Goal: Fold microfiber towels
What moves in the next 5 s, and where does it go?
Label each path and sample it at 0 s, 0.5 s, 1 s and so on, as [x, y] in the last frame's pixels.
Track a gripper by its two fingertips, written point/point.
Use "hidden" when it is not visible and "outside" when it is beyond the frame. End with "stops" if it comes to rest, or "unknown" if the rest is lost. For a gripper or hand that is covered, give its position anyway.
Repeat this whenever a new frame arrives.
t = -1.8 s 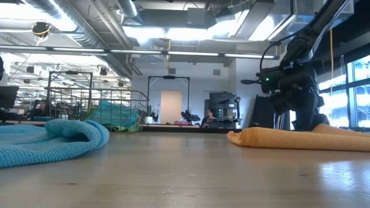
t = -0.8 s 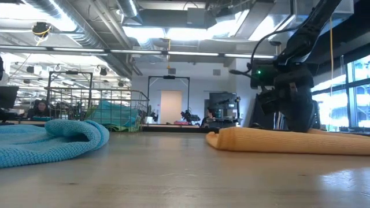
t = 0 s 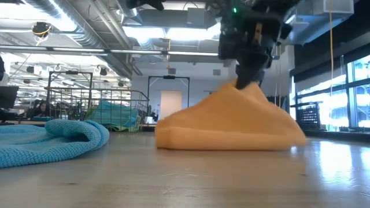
orange microfiber towel: [231, 123] [224, 103] [218, 79] [212, 53] [207, 49] [205, 50] [165, 57] [124, 65] [102, 72] [107, 78] [112, 84]
robot's left gripper: [161, 9]/[163, 2] [177, 32]/[179, 14] [187, 29]/[183, 10] [193, 31]/[186, 14] [200, 33]/[193, 15] [202, 22]/[202, 21] [143, 47]/[143, 47] [113, 48]/[113, 48] [114, 61]/[114, 61] [115, 72]/[115, 72] [115, 71]/[115, 71]
robot's right gripper: [238, 91]/[238, 91] [230, 65]/[230, 65] [221, 26]/[221, 26] [217, 12]/[217, 12] [212, 9]/[212, 9] [210, 14]/[209, 16] [210, 23]/[209, 25] [213, 27]/[213, 29] stops

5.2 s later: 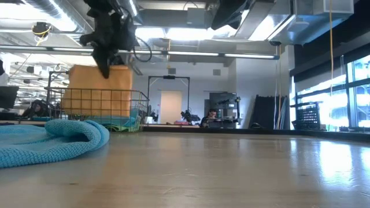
orange microfiber towel: [98, 92] [104, 105] [106, 113] [105, 117] stops
blue microfiber towel: [40, 143] [40, 143] [40, 143] [40, 143] [40, 143] [40, 143] [40, 143] [40, 143] [40, 143] [43, 143] [74, 145]
robot's left gripper: [107, 78]/[107, 78] [113, 97]/[113, 97] [115, 100]/[112, 100] [113, 96]/[111, 99] [117, 86]/[117, 89] [127, 49]/[130, 48] [120, 8]/outside outside outside outside outside
robot's right gripper: [213, 27]/[213, 29] [216, 25]/[216, 27] [218, 22]/[218, 24] [227, 19]/[227, 21] [232, 24]/[232, 26] [209, 25]/[209, 28] outside/[165, 3] [107, 42]/[112, 69] [78, 90]/[90, 102] [56, 112]/[73, 118] [129, 144]/[139, 143]

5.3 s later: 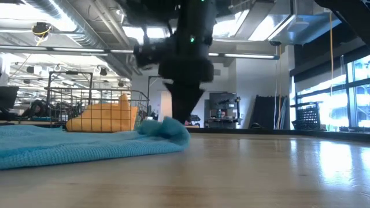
blue microfiber towel: [95, 146] [95, 146] [95, 146] [95, 146] [96, 146] [103, 146] [137, 148] [170, 149] [172, 149] [173, 149] [178, 148]
robot's right gripper: [178, 129]/[179, 126] [225, 105]/[225, 105] [212, 74]/[215, 78] [147, 94]/[151, 99] [140, 120]/[147, 120] [144, 141]/[153, 140] [212, 117]/[212, 113] [234, 93]/[235, 94] [212, 105]/[212, 107] [205, 134]/[210, 132] [232, 123]/[233, 122]

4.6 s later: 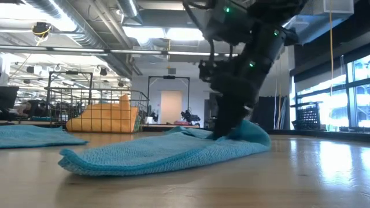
blue microfiber towel: [173, 150] [179, 148] [199, 140] [224, 88] [211, 85] [198, 82] [193, 76] [202, 68] [194, 65] [192, 64] [187, 70]
robot's right gripper: [214, 139]/[219, 137] [245, 123]/[245, 123] [241, 90]/[241, 90] [217, 14]/[217, 14] outside outside outside outside outside outside outside

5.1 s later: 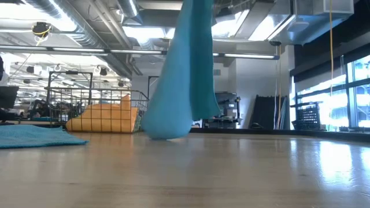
blue microfiber towel: [186, 72] [196, 75] [205, 78] [210, 81] [224, 75] [209, 66] [223, 68] [237, 69] [225, 70] [232, 73] [238, 73]

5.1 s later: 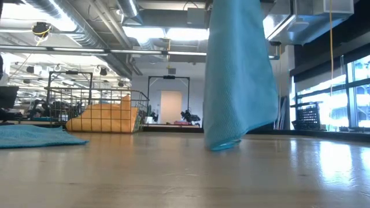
blue microfiber towel: [239, 73] [225, 79] [220, 81] [218, 79] [220, 78] [219, 78] [213, 74] [209, 73] [205, 71] stops

